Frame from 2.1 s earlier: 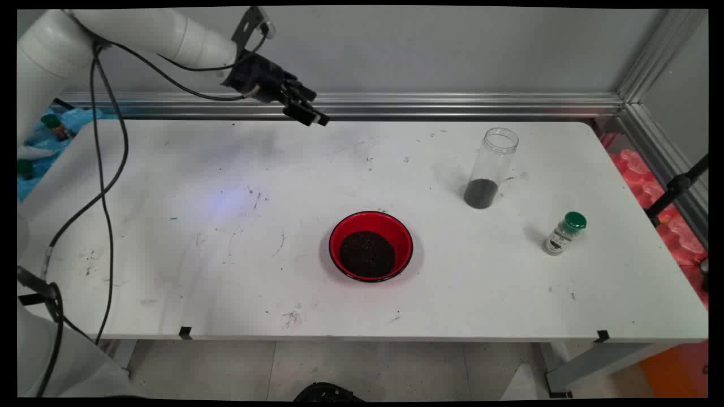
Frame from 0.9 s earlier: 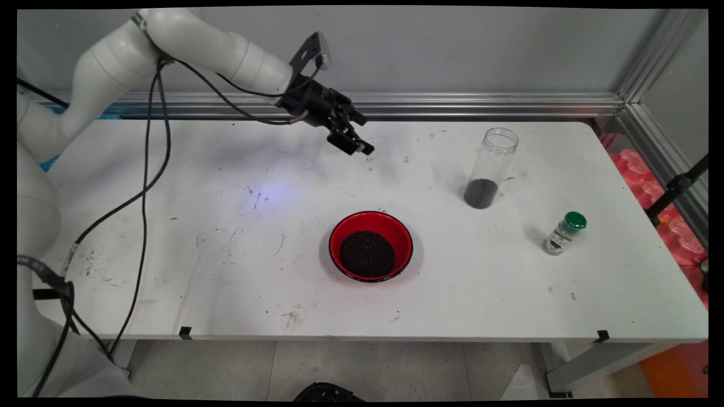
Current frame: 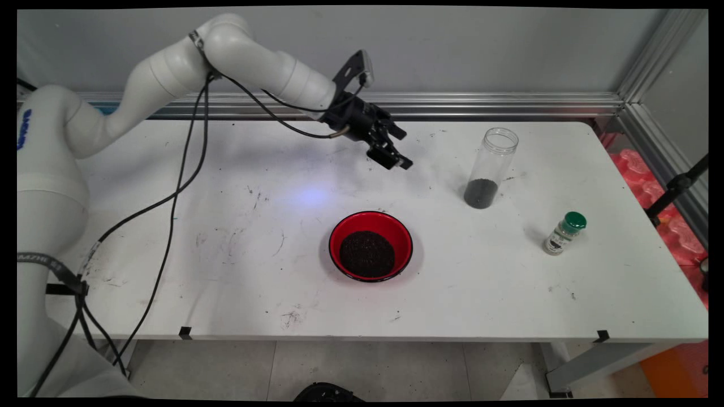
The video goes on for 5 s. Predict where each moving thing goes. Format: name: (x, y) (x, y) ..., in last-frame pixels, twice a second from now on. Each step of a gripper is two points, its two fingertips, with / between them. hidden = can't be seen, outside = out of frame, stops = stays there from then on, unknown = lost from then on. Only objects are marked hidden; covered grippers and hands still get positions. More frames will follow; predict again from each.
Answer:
clear plastic jar: (491, 168) (491, 168) (491, 168) (491, 168) (491, 168) (491, 168) (491, 168) (491, 169) (490, 168) (486, 158) (482, 148)
black two-finger gripper: (409, 165)/(404, 136) (428, 172)/(422, 143) (446, 179)/(441, 150) (462, 186)/(456, 156) (476, 193)/(471, 163) (485, 198)/(478, 168) (491, 200)/(484, 171) (493, 197)/(489, 174) (493, 192)/(489, 175) (488, 184)/(484, 166) (483, 176)/(479, 157)

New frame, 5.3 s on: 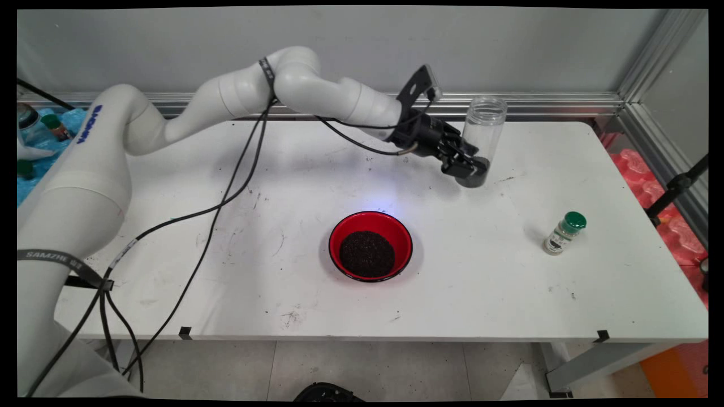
clear plastic jar: (480, 141) (460, 130) (441, 120) (420, 113) (403, 115) (392, 124) (383, 138) (378, 150) (377, 161) (377, 168) (378, 167)
black two-finger gripper: (480, 171)/(476, 150) (460, 161)/(457, 139) (440, 151)/(439, 127) (417, 144)/(419, 118) (402, 145)/(405, 117) (391, 151)/(399, 122) (382, 160)/(394, 128) (378, 166)/(393, 134) (377, 169)/(395, 142) (379, 167)/(397, 144) (383, 161)/(398, 143)

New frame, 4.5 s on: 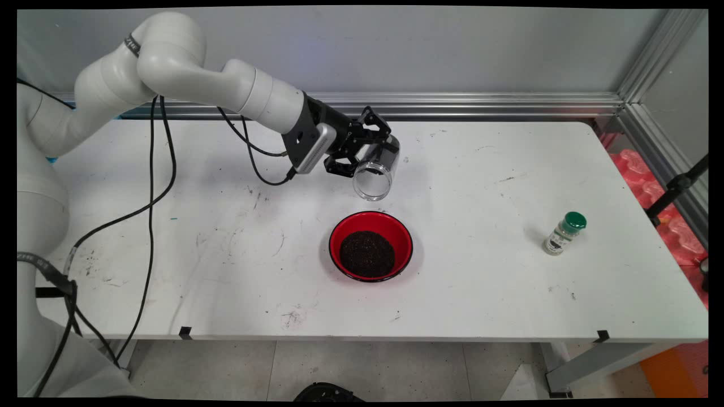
clear plastic jar: (377, 168) (378, 167) (380, 165) (379, 165) (378, 164) (379, 163) (380, 161) (384, 159) (388, 154) (393, 151) (396, 148)
black two-finger gripper: (379, 167)/(397, 144) (383, 161)/(398, 143) (388, 153)/(400, 139) (395, 147)/(401, 137) (400, 144)/(403, 136) (403, 141)/(404, 135) (404, 137)/(406, 134) (408, 134)/(408, 133) (414, 132)/(412, 131) (420, 130)/(417, 130) (423, 128)/(419, 129)

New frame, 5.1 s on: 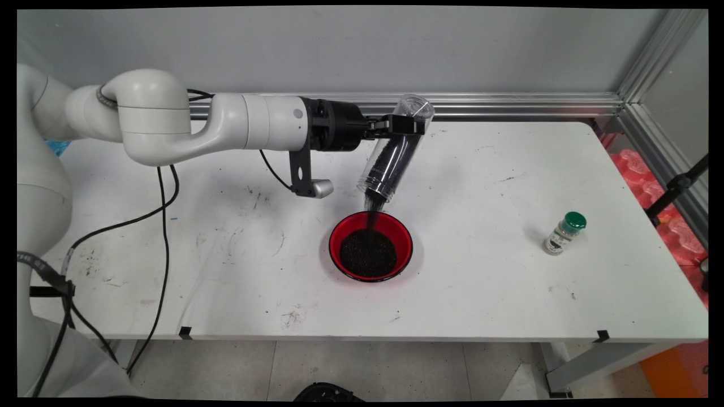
clear plastic jar: (396, 148) (398, 146) (399, 145) (401, 143) (402, 142) (404, 140) stops
black two-finger gripper: (423, 128)/(420, 129) (425, 125)/(422, 127) (427, 124)/(423, 126) (429, 123)/(425, 125) (431, 121)/(426, 123) (433, 118)/(428, 122) stops

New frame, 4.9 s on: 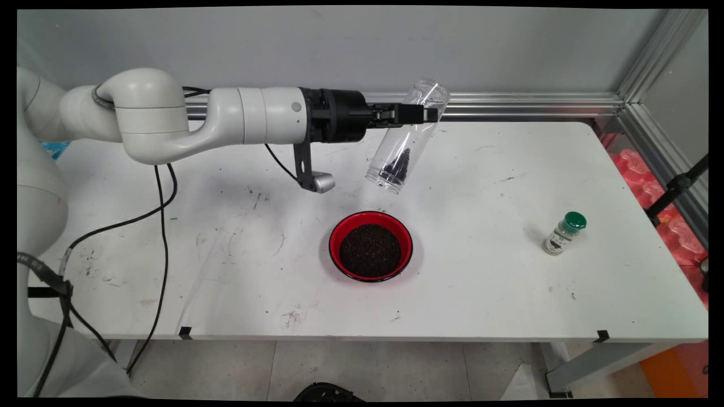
clear plastic jar: (407, 136) (404, 136) (401, 136) (398, 137) (396, 140) (394, 142) (394, 143) (398, 141) (408, 139) (418, 136) (430, 135)
black two-finger gripper: (437, 114)/(431, 118) (433, 113)/(427, 116) (429, 113)/(422, 114) (424, 113)/(418, 113) (415, 121)/(416, 114) (407, 129)/(413, 114) (400, 138)/(411, 115) (397, 151)/(409, 120) (407, 156)/(413, 123) (417, 161)/(418, 126) (428, 166)/(426, 131)

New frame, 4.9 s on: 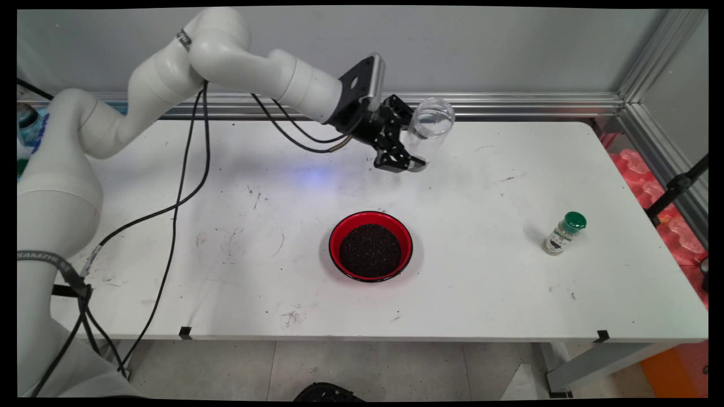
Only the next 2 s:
clear plastic jar: (425, 135) (443, 137) (456, 141) (466, 149) (472, 154)
black two-finger gripper: (424, 165)/(422, 128) (440, 168)/(437, 139) (454, 171)/(450, 146) (464, 178)/(459, 154) (469, 182)/(464, 158)

